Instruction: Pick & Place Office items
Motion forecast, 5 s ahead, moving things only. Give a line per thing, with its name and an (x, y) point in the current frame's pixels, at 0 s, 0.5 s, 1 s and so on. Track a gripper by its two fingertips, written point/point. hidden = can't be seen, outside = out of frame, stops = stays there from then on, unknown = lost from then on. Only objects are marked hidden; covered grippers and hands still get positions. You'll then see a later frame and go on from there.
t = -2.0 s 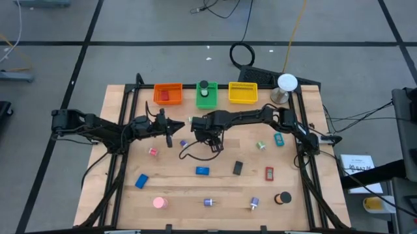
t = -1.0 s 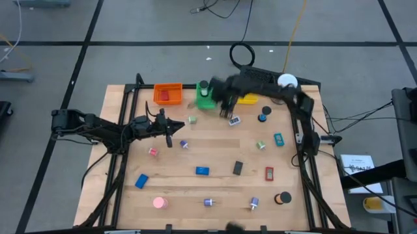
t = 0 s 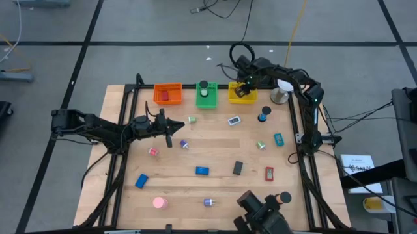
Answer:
robot's right gripper: (246, 93)/(249, 91) (246, 89)/(250, 88) (246, 90)/(251, 89) (247, 92)/(252, 91) (245, 91)/(252, 90) (246, 86)/(253, 84) (244, 88)/(245, 88) (246, 90)/(246, 90) (247, 91)/(247, 91) (243, 87)/(243, 87) (241, 101)/(241, 101)

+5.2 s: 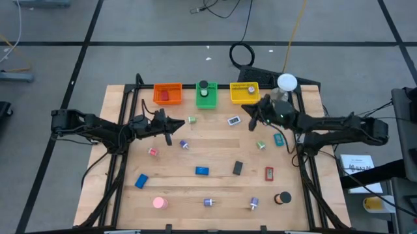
blue rectangular block: (203, 171) (203, 171) (203, 171) (203, 171) (202, 170) (202, 169) (201, 168) hidden hidden (163, 131) (164, 131)
robot's left gripper: (185, 121)/(186, 123) (199, 127)/(199, 128) (199, 138)/(199, 139) (201, 156)/(201, 163) (206, 161)/(207, 174) (202, 164)/(203, 175) (196, 148)/(198, 154) (162, 122)/(168, 124) (161, 125)/(167, 126) (159, 126)/(167, 127) (163, 124)/(170, 125)

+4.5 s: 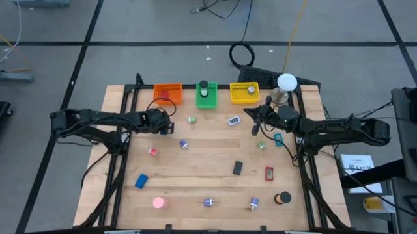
blue rectangular block: (163, 131) (164, 131) (166, 132) (167, 132) hidden hidden hidden hidden hidden (175, 96) (175, 96)
robot's left gripper: (159, 126)/(167, 127) (163, 124)/(170, 125) (164, 128)/(172, 129) (164, 127)/(169, 128) (168, 97)/(174, 98) (171, 94)/(177, 94) (170, 95)/(176, 95) (171, 93)/(177, 93) (170, 93)/(178, 94) (170, 94)/(173, 95) (172, 94)/(172, 94)

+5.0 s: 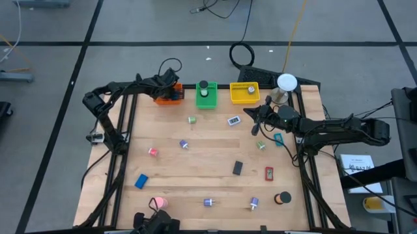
small purple cylinder with silver top: (184, 144) (184, 144) (184, 144) (184, 144) (184, 144) (184, 144) hidden hidden (207, 144) (220, 141) (222, 138)
robot's left gripper: (172, 94)/(172, 94) (168, 96)/(169, 96) (166, 94)/(166, 94) (178, 94)/(179, 95) (194, 128)/(194, 129) (183, 137)/(183, 145) (184, 137)/(182, 148) (184, 140)/(183, 148) (207, 141)/(207, 146) (222, 141)/(222, 145) (222, 137)/(222, 142)
robot's right gripper: (243, 109)/(243, 109) (243, 109)/(243, 109) (243, 109)/(243, 109) (243, 109)/(243, 108) (243, 109)/(243, 108) (243, 109)/(243, 108) (243, 108)/(243, 108) (243, 108)/(243, 108) (243, 109)/(243, 108) (237, 116)/(237, 116) (229, 135)/(230, 131)

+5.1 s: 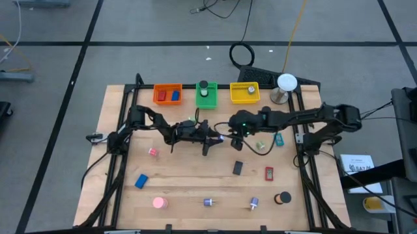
robot's right gripper: (226, 136)/(228, 131) (220, 142)/(221, 135) (224, 140)/(225, 136) (236, 140)/(238, 134) (239, 140)/(240, 133) (239, 122)/(241, 118) (249, 96)/(252, 93) (243, 95)/(247, 93) (242, 90)/(247, 89) (243, 90)/(248, 88) (246, 90)/(252, 86)

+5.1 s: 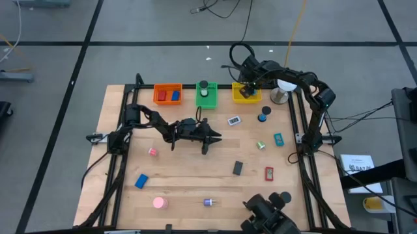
small blue cylinder with silver top: (255, 92) hidden hidden hidden hidden hidden hidden (222, 126) (216, 134) stops
robot's left gripper: (221, 136)/(221, 140) (221, 136)/(221, 140) (221, 136)/(221, 140) (221, 136)/(221, 140) (221, 136)/(221, 140) (221, 135)/(221, 138) (213, 128)/(213, 132) (208, 132)/(208, 135) (210, 133)/(210, 137) (214, 139)/(214, 139) (214, 138)/(214, 138)
robot's right gripper: (248, 92)/(253, 87) (249, 93)/(254, 88) (250, 94)/(254, 89) (250, 94)/(253, 90) (250, 96)/(253, 93) (251, 88)/(254, 85) (238, 101)/(240, 97) (218, 131)/(220, 126) (214, 136)/(215, 132) (214, 138)/(215, 133) (215, 140)/(216, 133)

